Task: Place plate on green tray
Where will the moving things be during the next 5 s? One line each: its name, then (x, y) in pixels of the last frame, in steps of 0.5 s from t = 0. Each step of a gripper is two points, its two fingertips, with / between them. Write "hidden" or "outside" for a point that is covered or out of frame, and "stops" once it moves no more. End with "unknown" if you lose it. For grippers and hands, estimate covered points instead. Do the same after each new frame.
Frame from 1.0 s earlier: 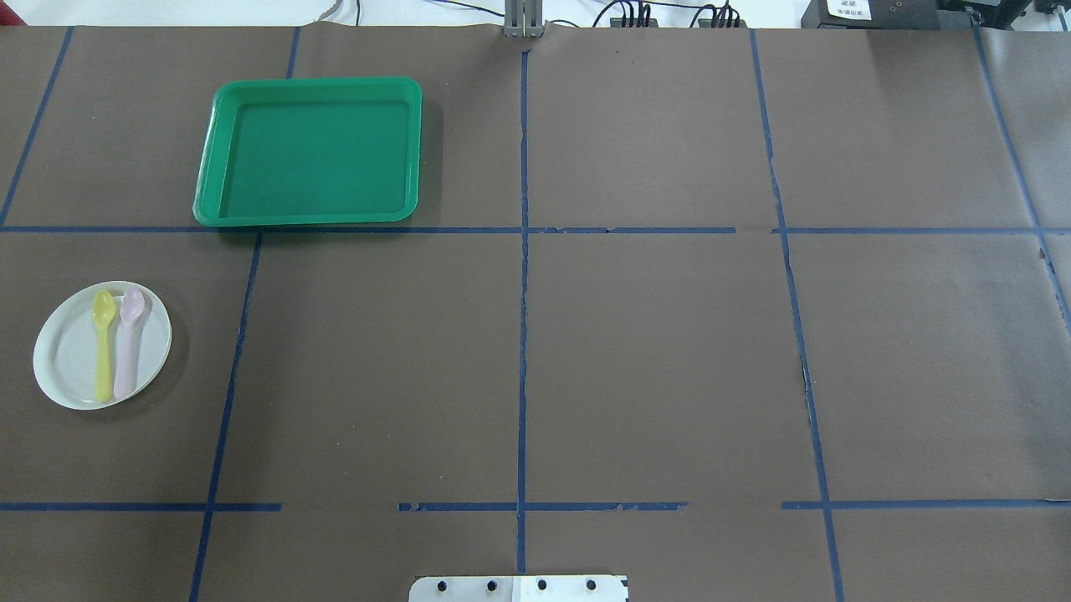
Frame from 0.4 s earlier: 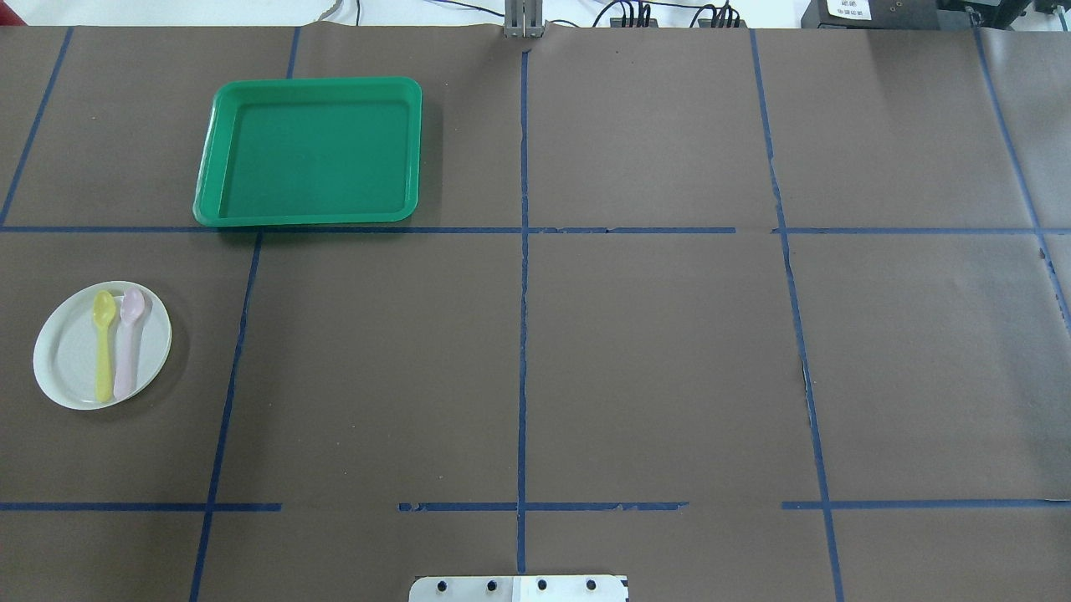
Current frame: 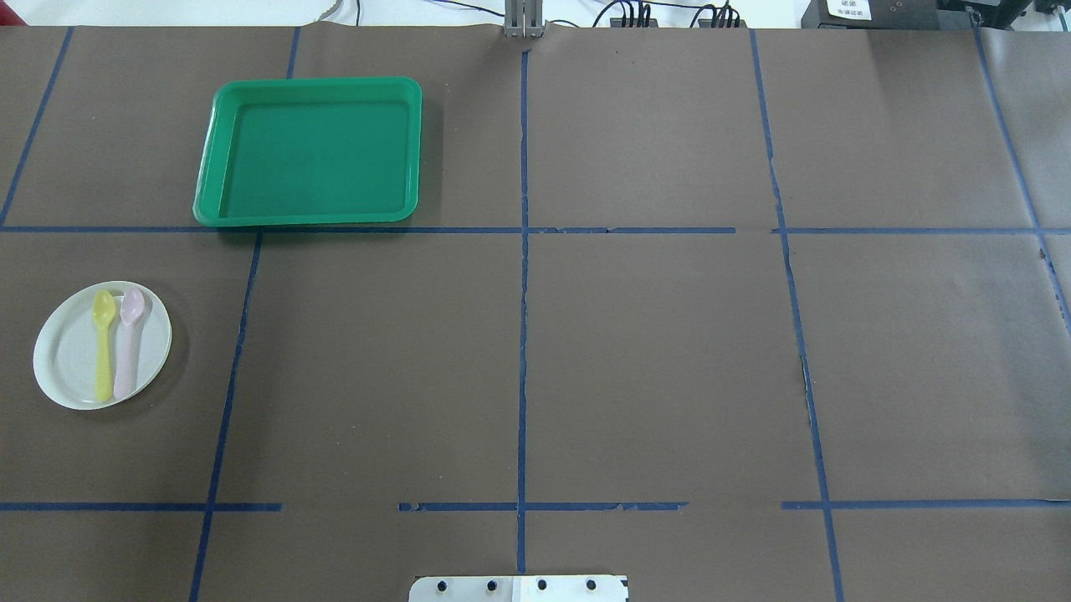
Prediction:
white plate: (102, 344) (102, 344) (102, 344) (102, 344) (102, 344) (105, 353) (103, 344) (96, 313) (117, 260) (197, 160) (270, 139)
yellow plastic spoon: (104, 343) (104, 343) (104, 343) (104, 343) (104, 343) (108, 349) (106, 340) (97, 312) (116, 260) (195, 160) (268, 140)
pink plastic spoon: (129, 341) (129, 341) (129, 341) (129, 341) (129, 341) (130, 349) (128, 340) (122, 312) (144, 260) (222, 160) (293, 140)
black robot gripper: outside outside (13, 319)/(3, 335) (53, 334)/(36, 341) (64, 343)/(50, 347) (63, 356)/(52, 359) (53, 348)/(45, 352) (41, 319)/(34, 324) (60, 266)/(54, 273) (142, 165)/(135, 172) (216, 142)/(210, 147)

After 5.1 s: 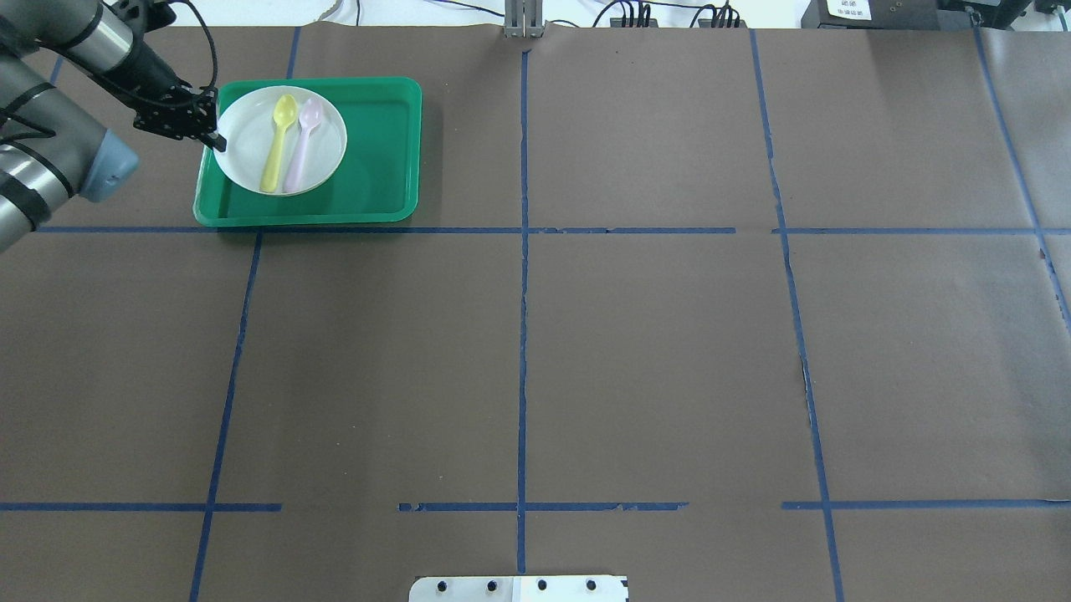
white plate: (279, 140) (308, 144) (318, 152) stops
yellow plastic spoon: (278, 142) (305, 144) (316, 153) stops
pink plastic spoon: (303, 142) (329, 145) (338, 154) stops
black robot gripper: (226, 144)/(219, 149) (255, 150)/(248, 155) (266, 150)/(241, 160) (220, 121)/(164, 142) (151, 127)/(89, 144) outside outside outside outside outside outside

